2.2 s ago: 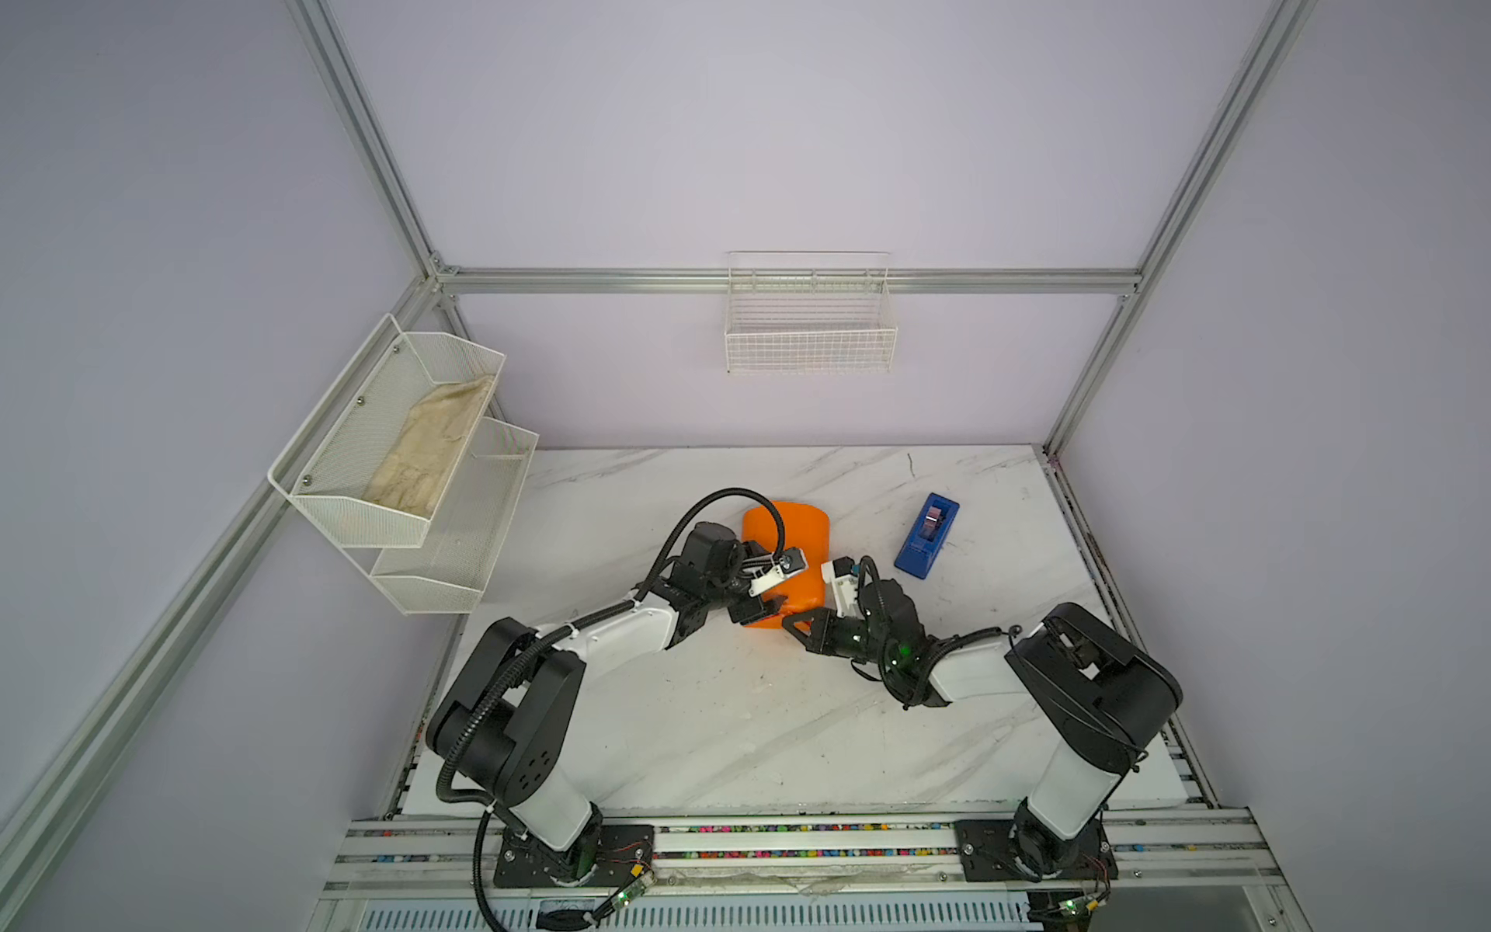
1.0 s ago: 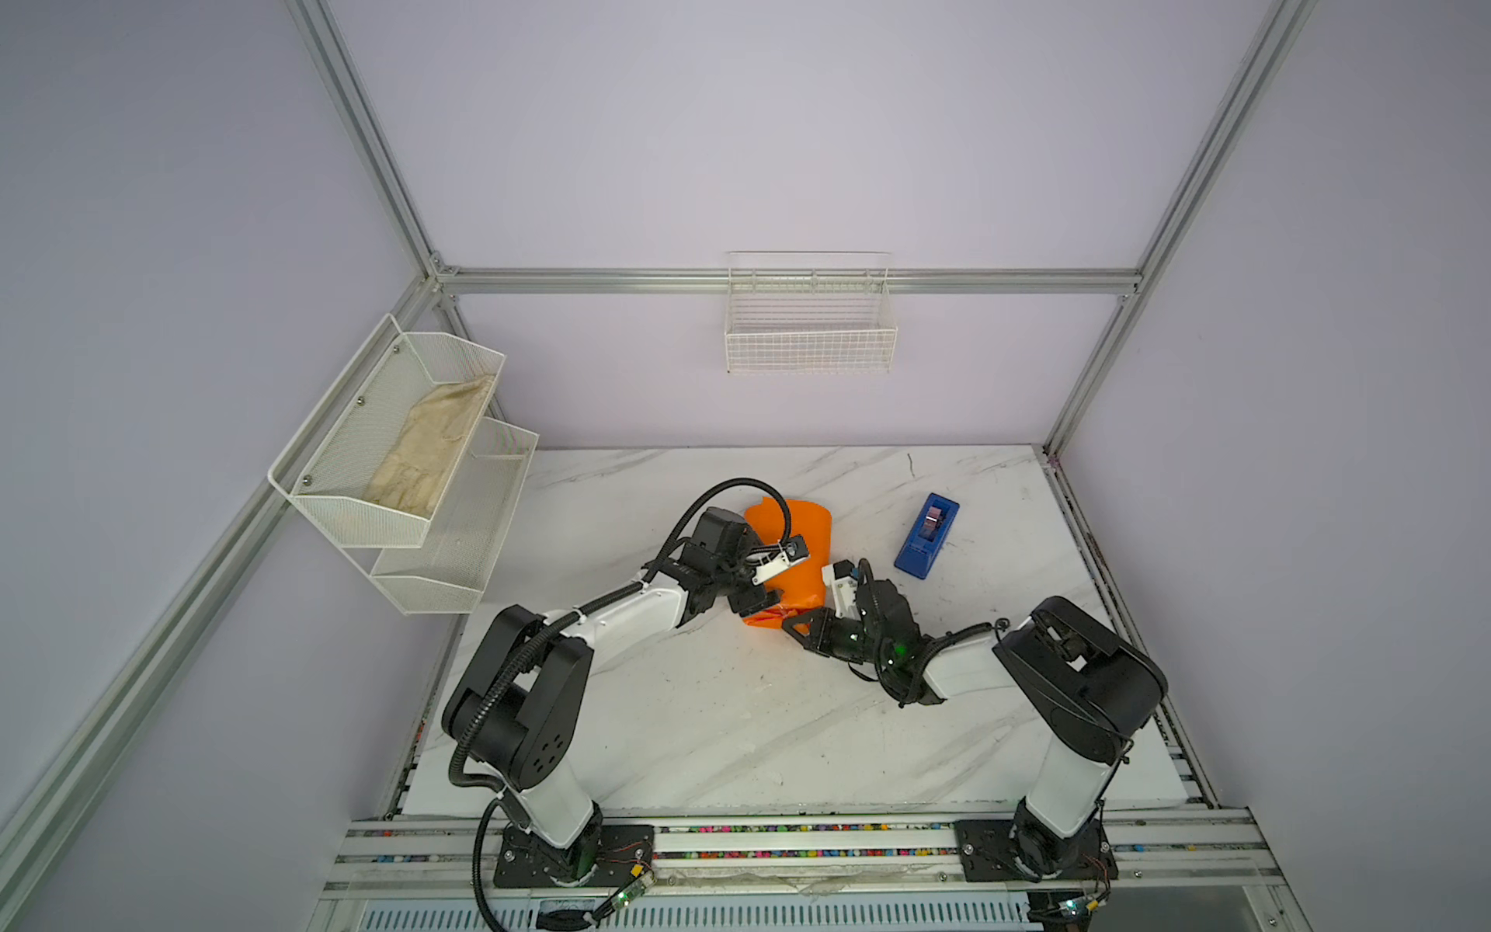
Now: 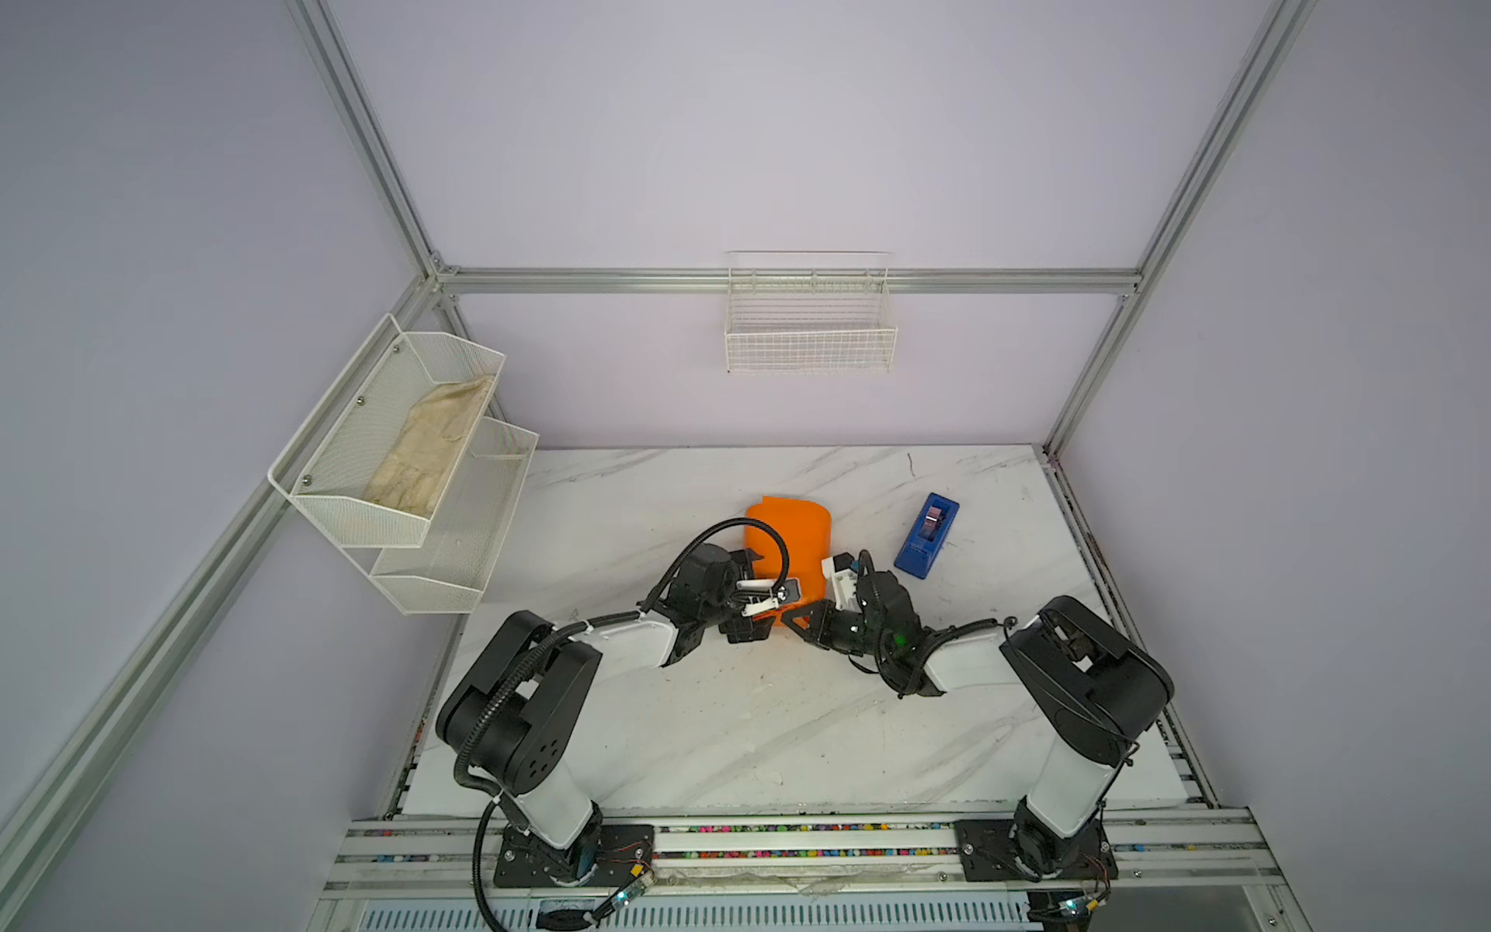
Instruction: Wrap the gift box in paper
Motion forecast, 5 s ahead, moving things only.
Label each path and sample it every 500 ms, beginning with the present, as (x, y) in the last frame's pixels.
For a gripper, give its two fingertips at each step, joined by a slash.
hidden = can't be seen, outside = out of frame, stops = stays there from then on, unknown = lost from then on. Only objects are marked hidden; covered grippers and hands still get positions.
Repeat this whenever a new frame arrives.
robot's left gripper: (762, 559)/(772, 614) (759, 559)/(772, 611) (754, 559)/(768, 606) (754, 560)/(768, 606) (759, 561)/(776, 611) (773, 565)/(789, 618) (782, 562)/(800, 610) (784, 548)/(804, 591) (784, 549)/(804, 592) (771, 531)/(798, 576) (733, 521)/(771, 559)
robot's right gripper: (784, 618)/(784, 618) (783, 618)/(783, 618) (780, 620)/(789, 626) (777, 613)/(793, 623) (777, 606)/(794, 618) (777, 607)/(794, 618) (777, 603)/(794, 615) (786, 597)/(813, 621) (843, 603)/(866, 625) (821, 622)/(823, 623) (807, 596)/(807, 596)

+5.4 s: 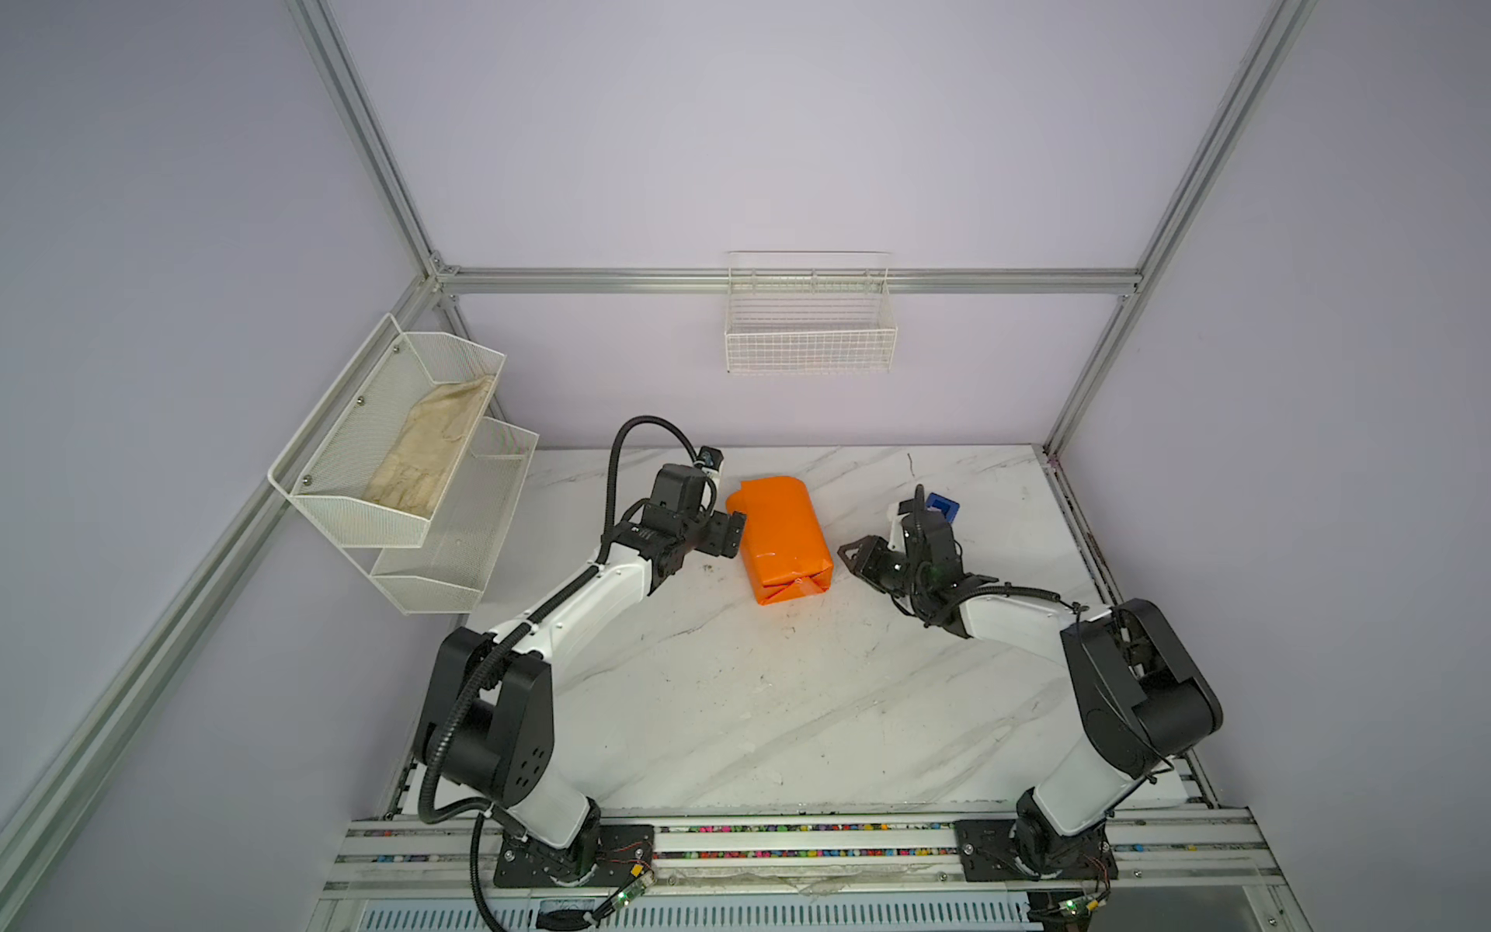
gift box in orange wrapping paper: (780, 538) (751, 557) (744, 579) (768, 603) (779, 617) (803, 599) (834, 586) (823, 595) stops
robot's left gripper: (688, 505)/(739, 521) (687, 514)/(732, 510) (716, 544)/(747, 538) (775, 564)/(802, 568) (721, 508)/(760, 522) (694, 537)/(738, 551) (683, 573)/(727, 582) (679, 610)/(722, 610) stops
robot's right gripper: (839, 551)/(850, 558) (797, 547)/(811, 554) (755, 588)/(772, 594) (845, 563)/(863, 578) (818, 611)/(825, 623) (815, 564)/(815, 564) (822, 559)/(823, 559) (765, 602)/(778, 600) (771, 566)/(792, 565) (807, 552)/(809, 552) (803, 589)/(803, 589)

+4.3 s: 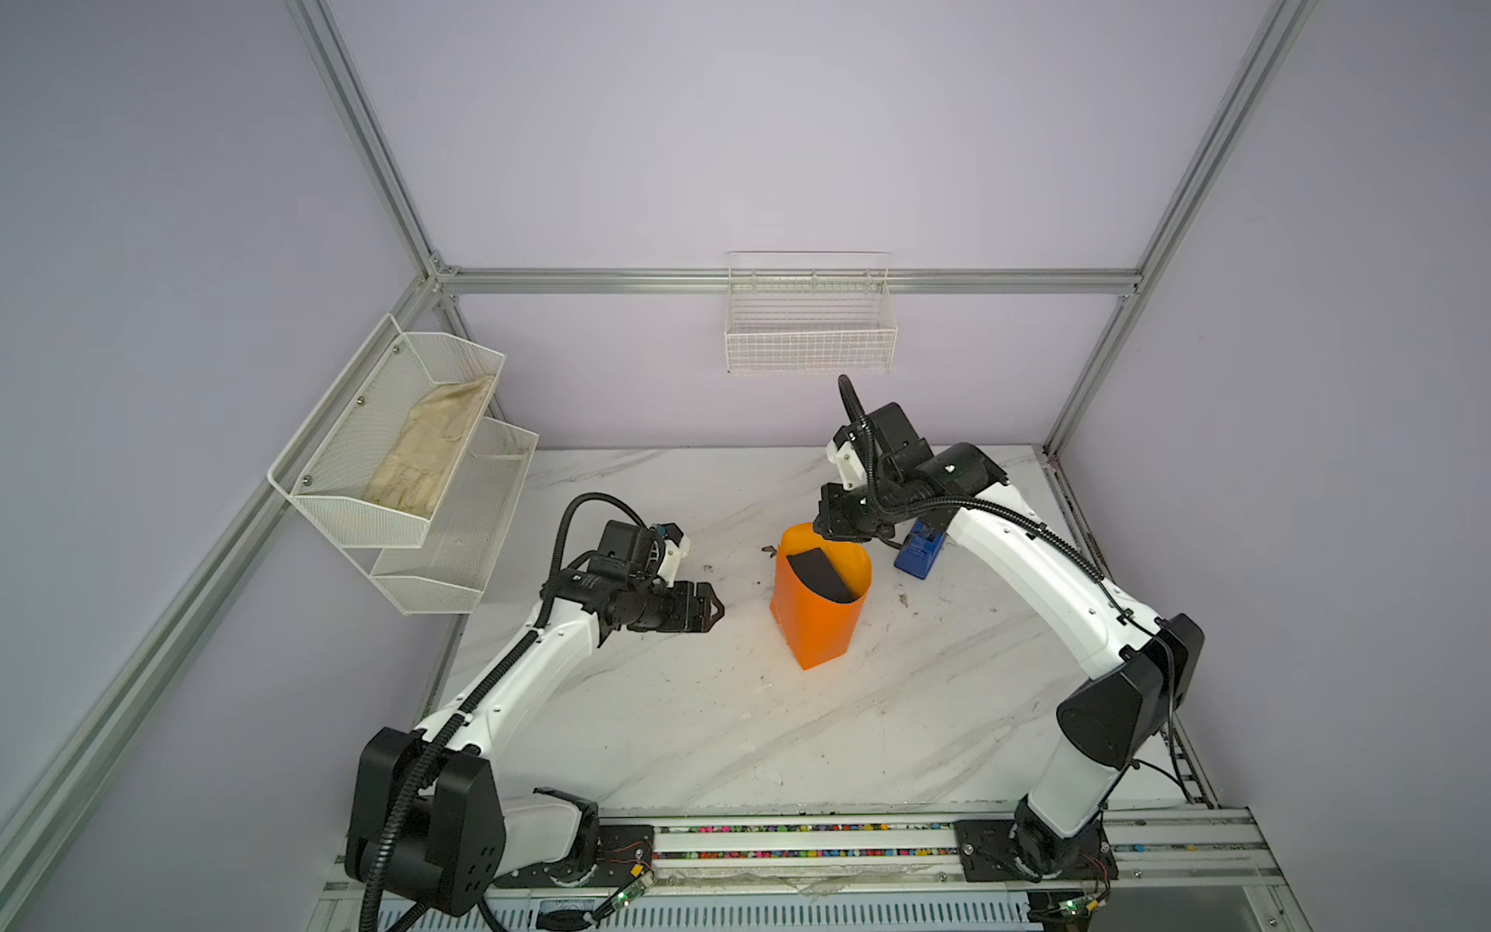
gift box in orange wrapping paper: (820, 594) (820, 594) (820, 594) (820, 594) (819, 594) (806, 600) (773, 620) stops
robot's left gripper: (680, 612)/(722, 610) (679, 612)/(722, 610) (680, 611)/(723, 609) (724, 560)/(745, 558) (769, 560)/(779, 558) (766, 590)/(774, 589) (720, 642)/(730, 640) (681, 619)/(712, 617) (686, 659)/(733, 663) (700, 646)/(752, 654) (713, 624)/(763, 635)
robot's right gripper: (812, 529)/(817, 530) (802, 589)/(802, 589) (800, 574)/(801, 574) (888, 572)/(893, 572) (854, 656)/(856, 657) (840, 636)/(842, 637) (810, 633)/(812, 634) (818, 616)/(833, 619) (820, 657)/(850, 639) (787, 638)/(825, 616) (782, 619)/(820, 605)

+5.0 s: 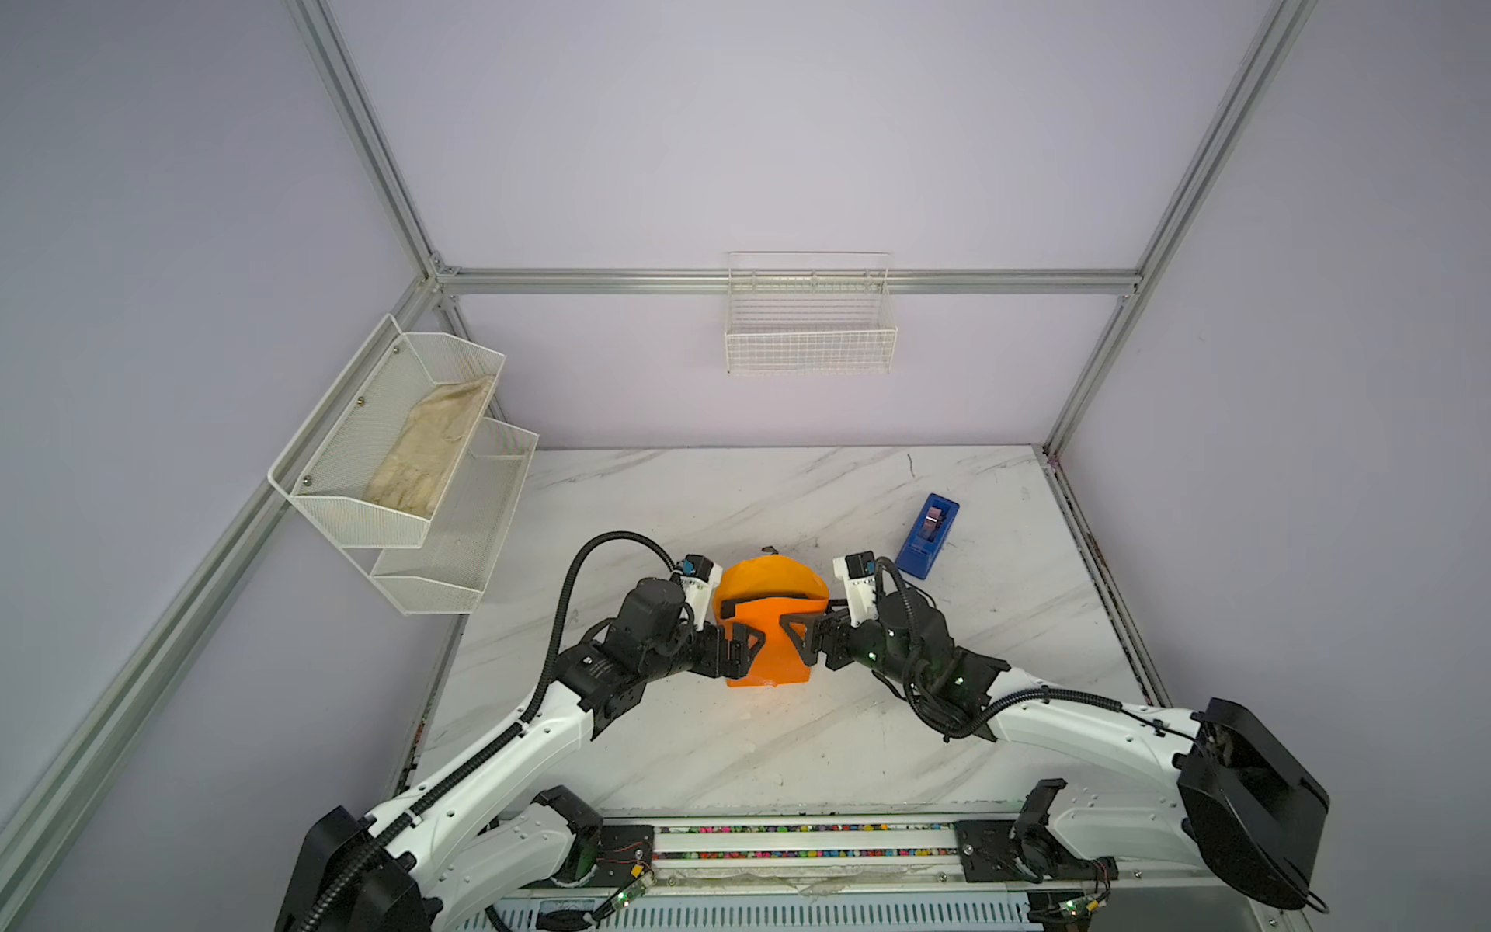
robot's left gripper: (712, 625)/(763, 637) (715, 617)/(766, 628) (719, 612)/(762, 622) (725, 611)/(757, 617) (728, 608)/(744, 610) (724, 605)/(748, 609) (730, 599)/(733, 599) (730, 593)/(731, 593) (736, 586)/(754, 588) (727, 596)/(757, 599) (721, 607)/(746, 609)
robot's right gripper: (782, 619)/(820, 605) (787, 615)/(826, 604) (789, 620)/(827, 611) (788, 611)/(818, 607) (791, 606)/(809, 604) (792, 597)/(806, 597) stops

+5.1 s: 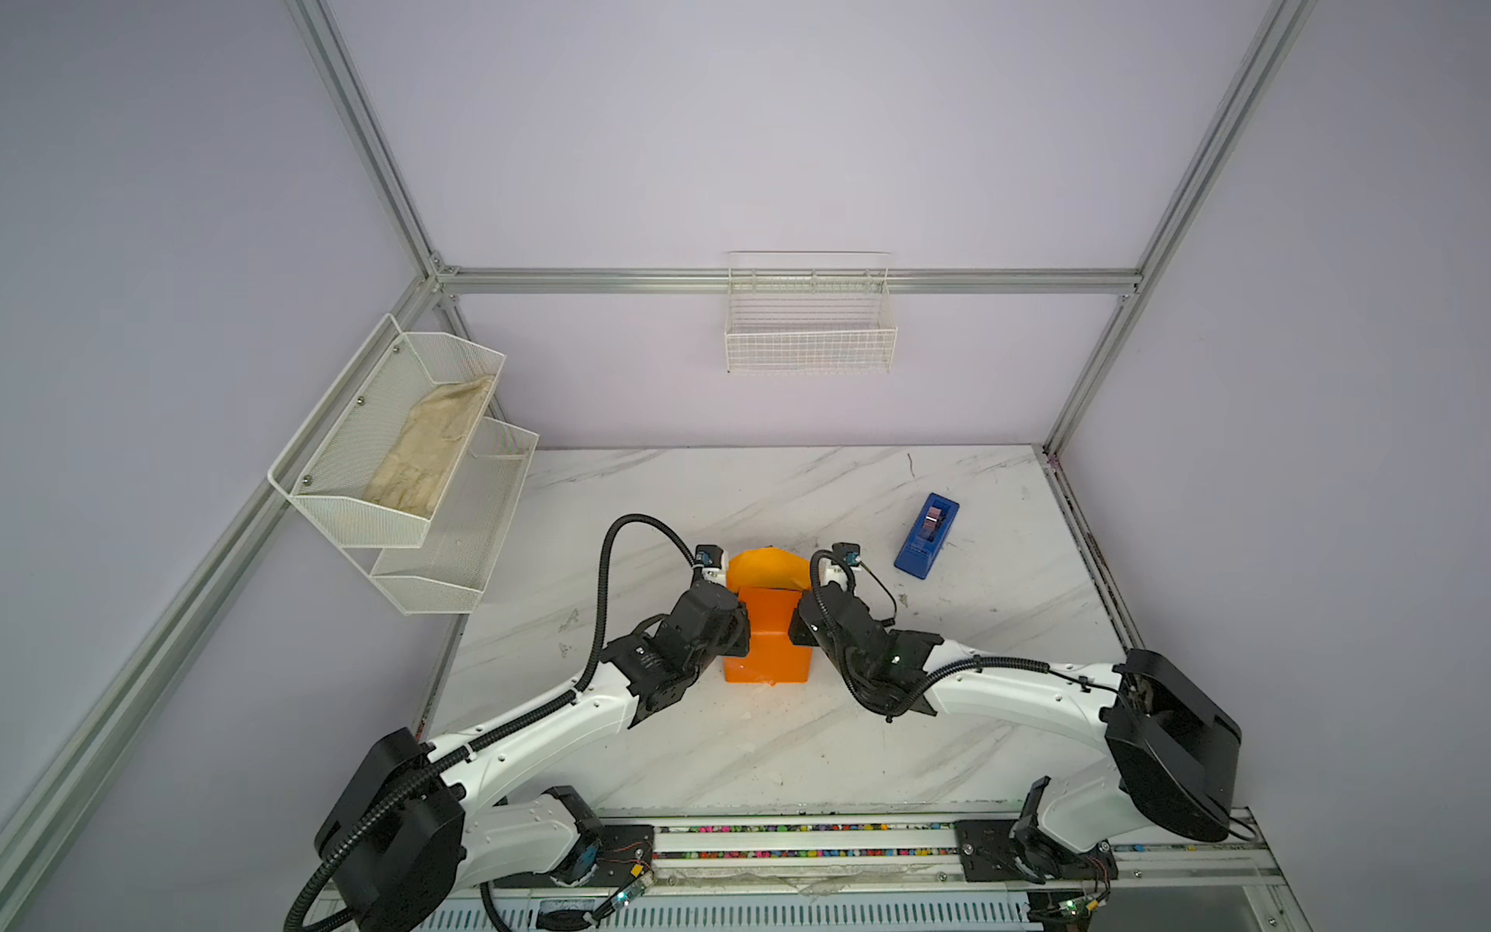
robot's left gripper: (725, 606)/(744, 607) (728, 600)/(729, 600) (725, 600)/(741, 601) (732, 599)/(733, 599) (736, 600)/(737, 600) (736, 600)/(737, 600) (737, 601)/(738, 601) (710, 591)/(748, 599) (705, 624)/(747, 638) (706, 606)/(744, 614) (718, 585)/(741, 588)
robot's right gripper: (802, 596)/(803, 596) (803, 592)/(804, 592) (798, 592)/(813, 594) (808, 592)/(808, 592) (797, 563)/(825, 568) (774, 610)/(776, 610) stops

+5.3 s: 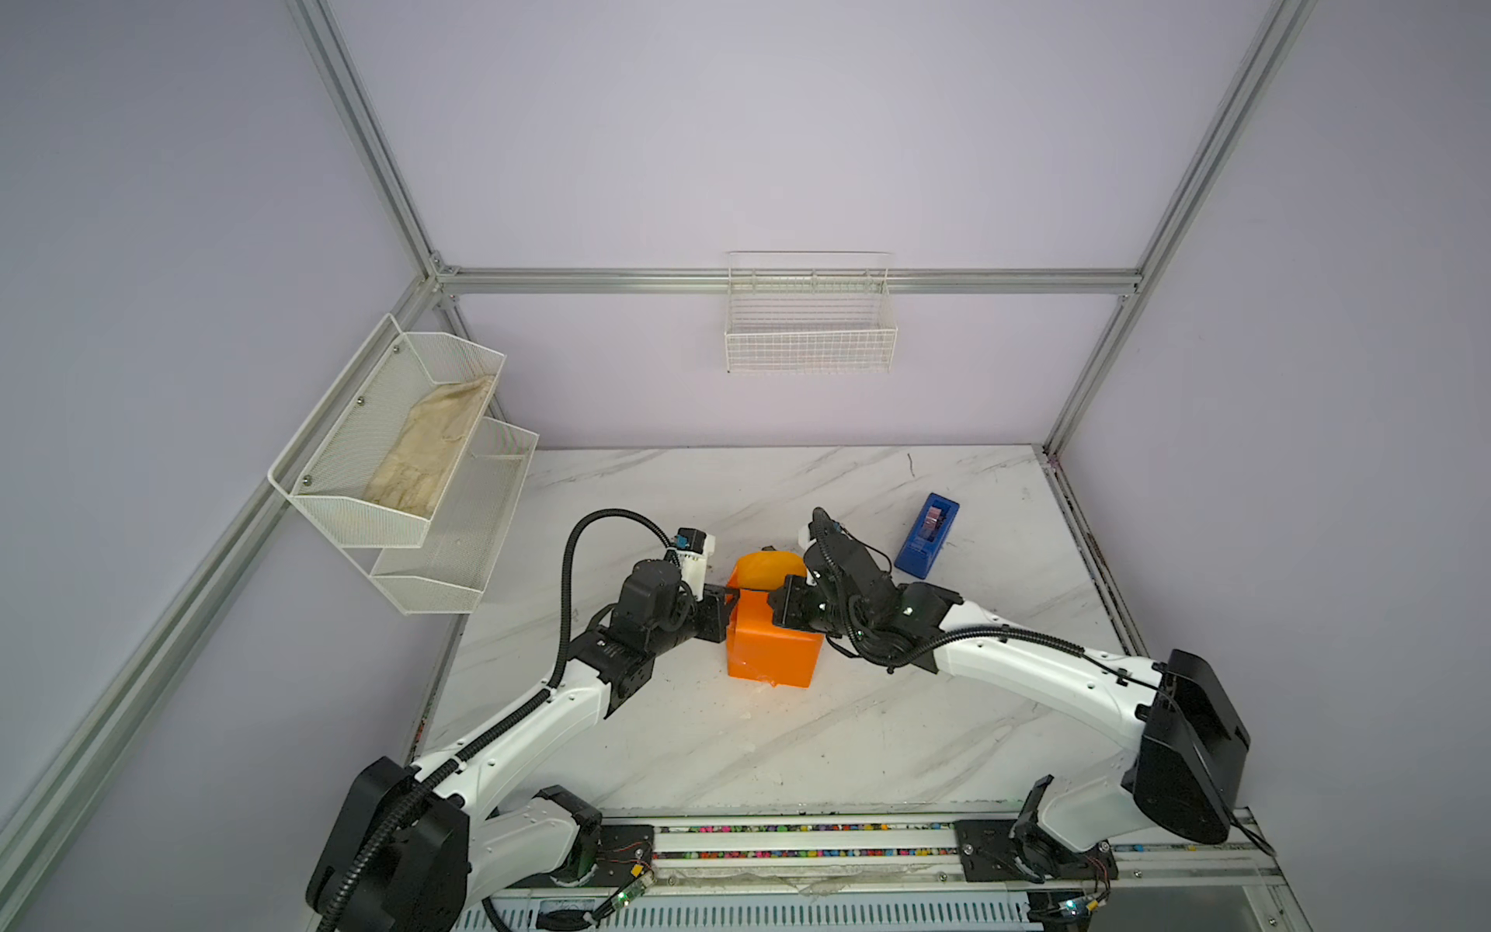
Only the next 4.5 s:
robot's left gripper: (731, 591)/(738, 592) (735, 592)/(737, 593) (737, 595)/(738, 595) (736, 596)/(737, 597) (736, 597)/(737, 597) (737, 598)/(738, 598) (735, 598)/(740, 599) (684, 575)/(708, 571) (705, 617)/(727, 611) (717, 613)/(742, 608)
robot's right gripper: (769, 598)/(770, 598) (748, 668)/(749, 668) (755, 641)/(756, 641) (758, 632)/(759, 632) (761, 624)/(762, 624) (765, 618)/(765, 618) (763, 599)/(764, 599) stops

